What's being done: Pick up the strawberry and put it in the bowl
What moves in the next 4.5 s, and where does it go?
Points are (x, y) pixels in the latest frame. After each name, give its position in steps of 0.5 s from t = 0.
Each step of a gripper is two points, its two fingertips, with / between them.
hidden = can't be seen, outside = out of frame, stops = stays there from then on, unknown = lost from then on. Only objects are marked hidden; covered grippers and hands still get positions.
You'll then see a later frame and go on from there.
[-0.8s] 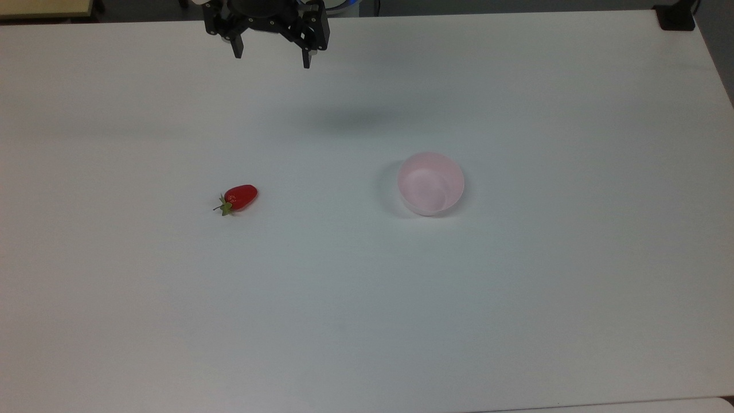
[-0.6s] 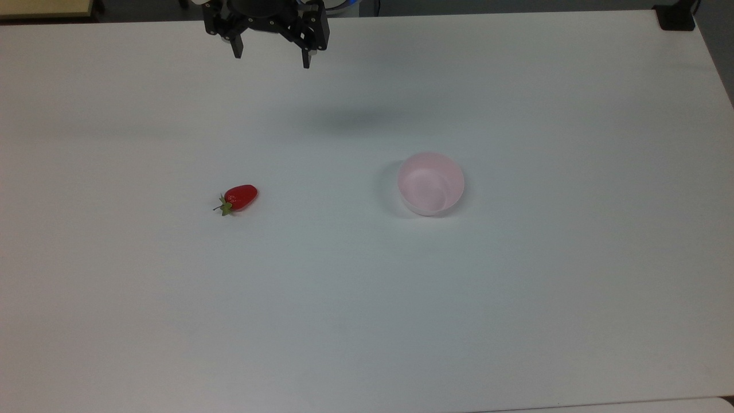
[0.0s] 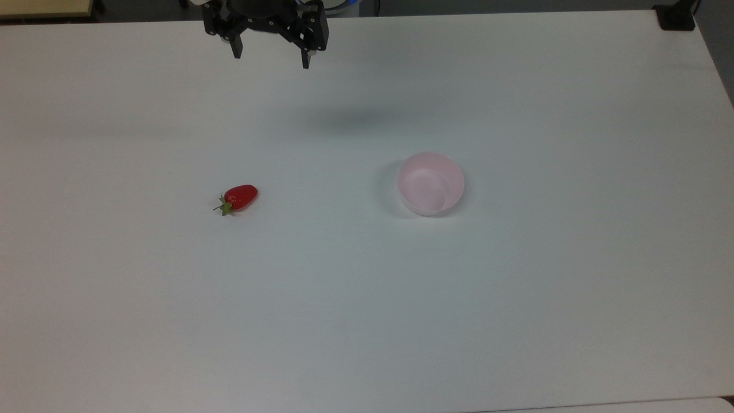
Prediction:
red strawberry: (237, 198) (237, 198) (237, 198) (237, 198) (237, 201) (280, 195) (365, 179) (426, 180) (438, 187) (437, 188)
gripper: (242, 53)/(305, 63) (205, 64)/(264, 78) (185, 125)/(236, 143) (200, 163)/(239, 188) (220, 184)/(251, 209) (240, 195)/(257, 207) (361, 177)/(381, 186) (412, 163)/(443, 175) (396, 144)/(447, 159) (314, 80)/(374, 92)

